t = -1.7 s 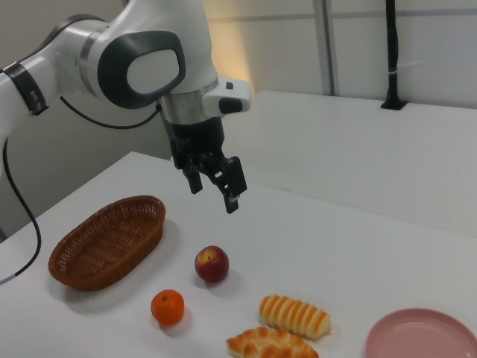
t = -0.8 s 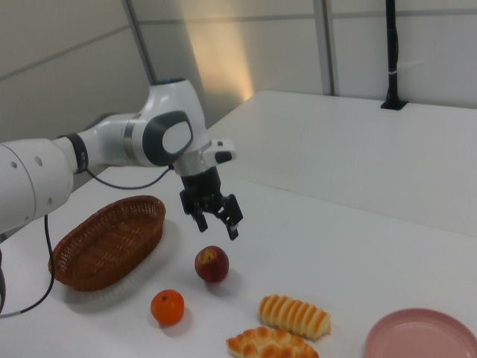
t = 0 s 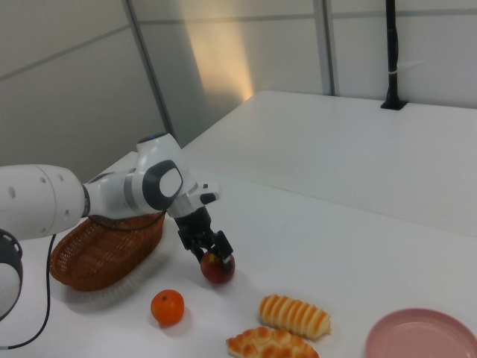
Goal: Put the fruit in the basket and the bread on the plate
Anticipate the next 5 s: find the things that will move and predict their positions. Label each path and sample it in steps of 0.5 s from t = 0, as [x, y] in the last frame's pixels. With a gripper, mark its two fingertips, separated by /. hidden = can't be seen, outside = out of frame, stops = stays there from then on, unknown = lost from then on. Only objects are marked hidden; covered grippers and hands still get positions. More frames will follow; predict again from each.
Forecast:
red apple: [218, 266] [214, 254] [177, 245] [115, 238] [78, 238] [84, 247] [84, 250] hidden hidden hidden hidden
gripper: [228, 269]/[206, 263] [229, 273]/[208, 268] [190, 224]/[169, 219] [120, 221]/[98, 218] [90, 241]/[68, 239] [121, 234]/[106, 227] [217, 244]/[215, 223] [279, 278]/[285, 249] [299, 313]/[307, 282] [281, 325]/[288, 293] [288, 331]/[294, 297]

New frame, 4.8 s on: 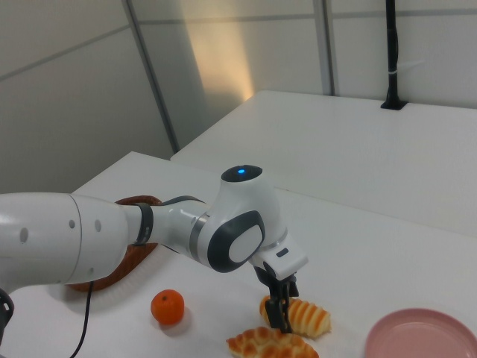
striped bread roll: [295, 316] [310, 307] [324, 298] [345, 300] [375, 315] [405, 331] [423, 340] stops
gripper: [288, 330]/[294, 297] [289, 330]/[294, 298] [300, 323]/[302, 306] [366, 302]/[368, 290] [411, 342]/[414, 330] [412, 345]/[420, 311] [402, 338]/[407, 295] [295, 298]/[289, 267] [238, 291]/[219, 270] [186, 293]/[163, 279] [169, 301]/[145, 289]

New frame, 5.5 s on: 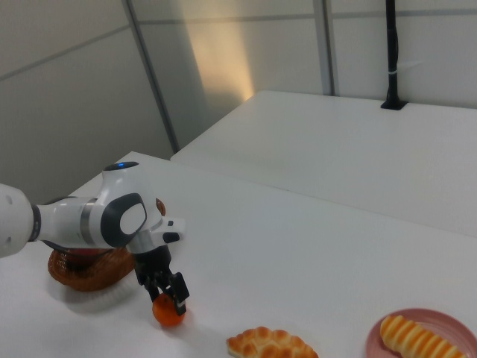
orange: [169, 310] [172, 297] [159, 267] [136, 223] [124, 229] [113, 234] [112, 234] hidden hidden [112, 234] hidden
golden croissant: [273, 348] [273, 348] [273, 348] [273, 348] [273, 348] [273, 348] [273, 348] [273, 348] [273, 348] [273, 348] [306, 330]
gripper: [181, 311]/[158, 300] [180, 315]/[161, 305] [182, 263]/[165, 252] [147, 232]/[131, 223] [122, 237]/[106, 229] [131, 233]/[116, 222] [226, 255]/[223, 233] [247, 311]/[250, 278] [267, 351]/[269, 314] outside/[274, 333] [305, 353]/[305, 335]

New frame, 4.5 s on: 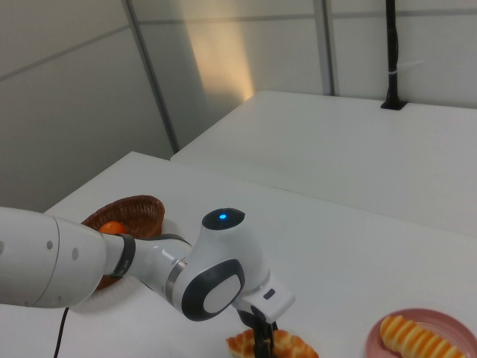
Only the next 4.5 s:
golden croissant: [273, 348] [306, 330] [339, 312] [378, 336] [394, 350] stops
gripper: outside/[274, 333] [305, 353]/[305, 335] [332, 313]/[332, 303] [399, 351]/[400, 342] outside/[404, 334] [383, 334]/[381, 288] [251, 273]/[232, 246] [225, 256]/[194, 236] [241, 258]/[207, 239] [242, 258]/[208, 240]

